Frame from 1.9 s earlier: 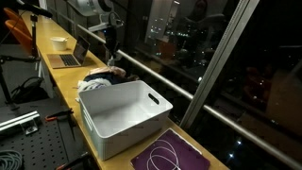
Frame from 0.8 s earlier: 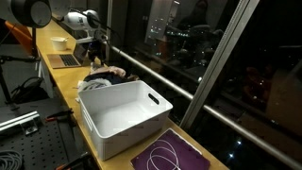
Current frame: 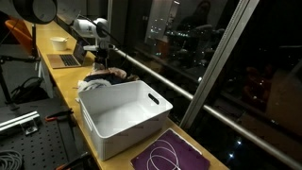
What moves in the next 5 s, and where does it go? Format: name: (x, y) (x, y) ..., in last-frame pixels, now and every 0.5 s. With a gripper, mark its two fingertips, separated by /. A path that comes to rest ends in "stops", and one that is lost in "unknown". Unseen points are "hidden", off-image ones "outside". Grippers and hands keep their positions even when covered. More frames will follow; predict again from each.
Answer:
small light grey sock: (97, 68) (95, 71) (94, 74) (92, 76) (89, 75) (86, 69) (85, 57) (87, 35) hidden hidden hidden
peach garment: (109, 73) (108, 74) (107, 76) (106, 76) (104, 75) (103, 71) (104, 63) (109, 49) (118, 20) hidden (164, 8)
navy garment: (105, 79) (105, 81) (105, 82) (105, 83) (104, 83) (104, 81) (104, 76) (108, 66) (114, 48) (133, 50) (150, 55)
off-white knitted garment: (93, 87) (92, 89) (90, 90) (89, 91) (88, 92) (87, 90) (88, 86) (89, 74) (86, 51) (81, 27) (118, 40)
lavender patterned garment: (96, 87) hidden hidden hidden hidden hidden (96, 87) (97, 81) (96, 67) (103, 51) (127, 72)
gripper: (106, 73)/(99, 72) (103, 84)/(96, 81) (100, 90)/(95, 87) (98, 89)/(96, 88) (96, 87)/(96, 87) (92, 81)/(92, 81) (94, 70)/(94, 70) (100, 53)/(100, 53) (103, 24)/(103, 24) outside (140, 8)/(140, 8)

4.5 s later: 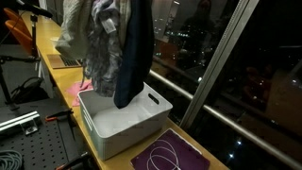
small light grey sock: hidden hidden (134, 24) (138, 44) (134, 106) stops
peach garment: hidden (163, 11) (154, 50) (146, 77) (133, 108) stops
navy garment: (134, 51) (149, 56) (145, 78) (136, 93) (117, 114) stops
off-white knitted garment: (81, 26) (118, 43) (123, 80) (112, 121) (108, 124) stops
lavender patterned garment: (103, 50) (128, 74) (127, 100) (111, 104) (109, 106) stops
gripper: outside (140, 12)/(140, 12) (145, 46)/(145, 46) (147, 51)/(143, 50) (145, 57)/(133, 53) (124, 62)/(113, 58) (110, 74)/(99, 70) (107, 84)/(97, 80) (102, 89)/(92, 85) (96, 90)/(91, 87) (95, 89)/(93, 88)

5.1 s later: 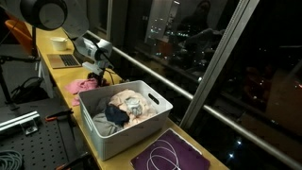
pink garment: (84, 90) (95, 84) (108, 79) (121, 73) (133, 71) (133, 91) (133, 100) stops
gripper: (95, 88)/(94, 87) (104, 82)/(102, 81) (117, 70)/(115, 69) (134, 55)/(132, 54) (147, 59)/(145, 58) (148, 75)/(139, 70) (132, 70)/(121, 65) (122, 77)/(110, 74) (123, 86)/(110, 84) (119, 97)/(106, 94) (116, 102)/(105, 100)

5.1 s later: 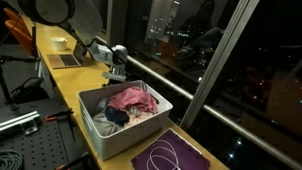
green and orange plush toy: hidden hidden hidden (128, 70) (134, 78) (133, 90) (132, 99) stops
gripper: (115, 102)/(106, 100) (112, 101)/(111, 100) (119, 88)/(117, 88) (131, 72)/(129, 71) (137, 81)/(133, 80) (140, 81)/(127, 79) (133, 67)/(118, 66) (140, 69)/(126, 70) (139, 74)/(127, 75) (137, 81)/(125, 80) (133, 88)/(122, 86)

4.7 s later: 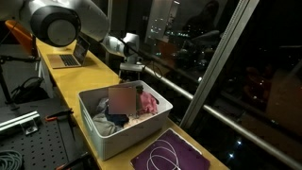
navy garment: (117, 116) (117, 116) (117, 116) (117, 116) (117, 116) (117, 116) (117, 116) (115, 118) (112, 120) stops
off-white knitted garment: (108, 124) (108, 124) (108, 124) (108, 124) (108, 124) (108, 124) (107, 124) (105, 125) (101, 128) stops
lavender patterned garment: (109, 106) (109, 106) (109, 106) (109, 106) (109, 106) (109, 106) (109, 106) (109, 106) hidden hidden (102, 107)
green and orange plush toy: (132, 99) (132, 99) (132, 99) (132, 99) (132, 99) (132, 100) (128, 109) (114, 130) (109, 132) stops
brown plush animal: (124, 84) (124, 84) (127, 84) (130, 77) (133, 73) (133, 75) (126, 85) (109, 102) (100, 112) stops
gripper: (135, 84)/(123, 83) (132, 90)/(122, 88) (129, 90)/(125, 89) (132, 80)/(130, 79) (137, 69)/(135, 68) (141, 74)/(139, 74) (137, 81)/(135, 80) (117, 102)/(115, 101) (96, 121)/(89, 113) (98, 110)/(88, 101) (102, 91)/(91, 84)

